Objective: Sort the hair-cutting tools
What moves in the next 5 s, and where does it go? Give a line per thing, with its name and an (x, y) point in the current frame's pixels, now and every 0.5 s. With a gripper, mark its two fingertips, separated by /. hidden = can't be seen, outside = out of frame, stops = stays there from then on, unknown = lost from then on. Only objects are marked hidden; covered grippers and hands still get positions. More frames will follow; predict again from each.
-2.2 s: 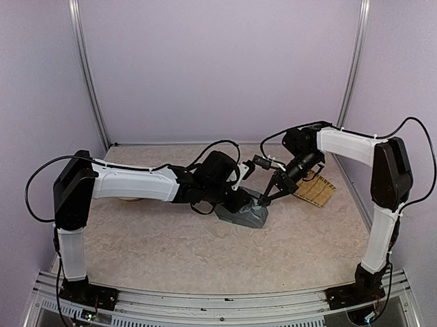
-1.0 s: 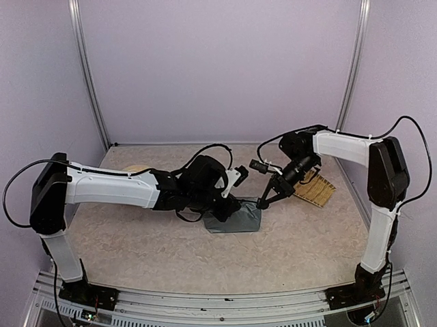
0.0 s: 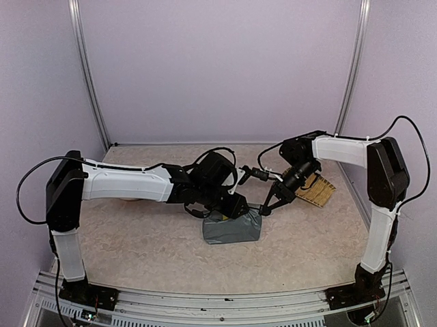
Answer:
grey zipper pouch: (232, 225) (232, 224) (231, 221) (237, 216) (236, 214) stops
yellow sponge: (230, 217) (231, 216) (232, 209) (236, 205) (233, 204) stops
robot's left gripper: (240, 207)/(248, 211) (245, 209)/(246, 210) (233, 206)/(234, 207) (214, 207)/(222, 212) (238, 196)/(248, 199) (241, 196)/(252, 197) (245, 197)/(251, 197) (243, 195)/(244, 196) (233, 192)/(238, 192) (239, 197)/(248, 196) (244, 199)/(252, 197)
robot's right gripper: (265, 210)/(265, 209) (265, 210)/(265, 209) (266, 207)/(266, 207) (269, 201)/(270, 201) (267, 200)/(267, 200) stops

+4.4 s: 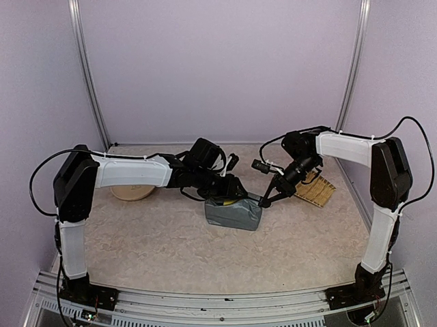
robot's left gripper: (238, 196)/(246, 196) (243, 199)/(251, 197) (248, 198)/(252, 196) (248, 197)/(249, 197) (216, 197)/(217, 196) (225, 186)/(234, 186) (239, 189)/(248, 193) (242, 198)/(247, 200) stops

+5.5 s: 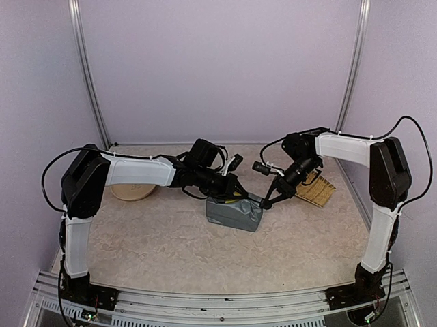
robot's left gripper: (246, 197)/(247, 196) (233, 194)/(234, 194) (240, 197)/(247, 196) (244, 199)/(250, 199) (246, 201)/(252, 200) (246, 202)/(247, 202) (238, 202)/(238, 202) (232, 204)/(239, 203) (242, 204)/(249, 202) (248, 201)/(250, 200) (242, 196)/(243, 195)

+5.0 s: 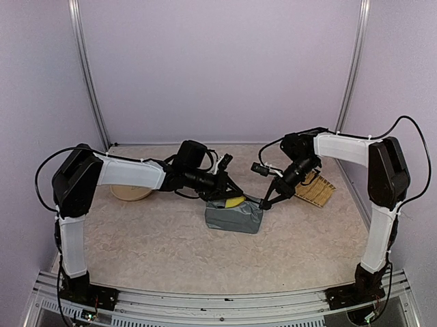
grey zipper pouch: (234, 213) (233, 209) (226, 196) (223, 195) (223, 195) (262, 220) (288, 240) (290, 241) (275, 248) (269, 249) (266, 249)
yellow sponge: (234, 203) (232, 200) (219, 187) (217, 185) (217, 185) (260, 213) (287, 232) (288, 234) (271, 242) (265, 245) (264, 245)
robot's left gripper: (241, 194)/(241, 194) (210, 185)/(218, 184) (203, 208)/(212, 206) (203, 172)/(214, 170) (207, 184)/(208, 184) (245, 209)/(248, 209) (243, 218)/(250, 218) (257, 233)/(258, 233) (256, 259)/(257, 260) (241, 243)/(250, 249) (176, 167)/(198, 166)
robot's right gripper: (265, 204)/(265, 204) (265, 200)/(265, 200) (242, 176)/(243, 175) (249, 167)/(255, 159) (273, 180)/(286, 169) (277, 178)/(289, 169) (291, 177)/(305, 166) (323, 225)/(325, 220) (280, 229)/(281, 223) (249, 199)/(250, 188) (283, 187)/(287, 169)

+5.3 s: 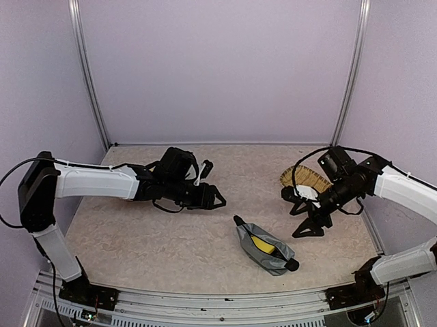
grey zipper pouch: (265, 249) (265, 249) (256, 247) (252, 247) stops
yellow sponge: (263, 246) (263, 246) (256, 243) (251, 245) (249, 249) (249, 253) (252, 256) (255, 254) stops
robot's left gripper: (212, 204)/(225, 203) (237, 220)/(242, 219) (228, 220)/(228, 220) (220, 227)/(221, 227) (219, 229)/(226, 227) (225, 246)/(230, 245) (220, 254)/(226, 253) (227, 257)/(228, 257) stops
robot's right gripper: (293, 236)/(292, 214) (289, 243)/(286, 224) (275, 244)/(274, 234) (259, 218)/(259, 209) (258, 226)/(257, 224) (253, 248)/(252, 245) (251, 257)/(250, 254) (249, 258)/(248, 254) (246, 256)/(245, 253) (243, 256)/(243, 253) (241, 254)/(241, 253)

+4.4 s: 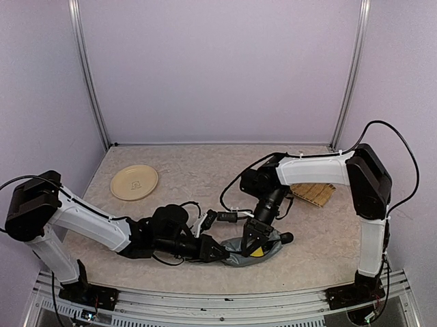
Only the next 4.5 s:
grey zipper pouch: (253, 249) (253, 250) (253, 251) (248, 248) (239, 244) (237, 243) stops
robot's left gripper: (228, 256)/(229, 256) (227, 255)/(228, 254) (227, 254)/(228, 254) (227, 254)/(228, 254) (224, 232)/(225, 232) (222, 241)/(223, 241) (222, 240)/(222, 240) (222, 240)/(222, 240) (222, 240)/(222, 240) (209, 242)/(210, 242)
robot's right gripper: (244, 256)/(243, 253) (242, 254)/(241, 253) (241, 254)/(241, 253) (241, 254)/(241, 252) (238, 215)/(238, 208) (235, 234)/(234, 229) (234, 234)/(234, 227) (231, 239)/(231, 233) (231, 235)/(231, 234) (242, 234)/(242, 234)

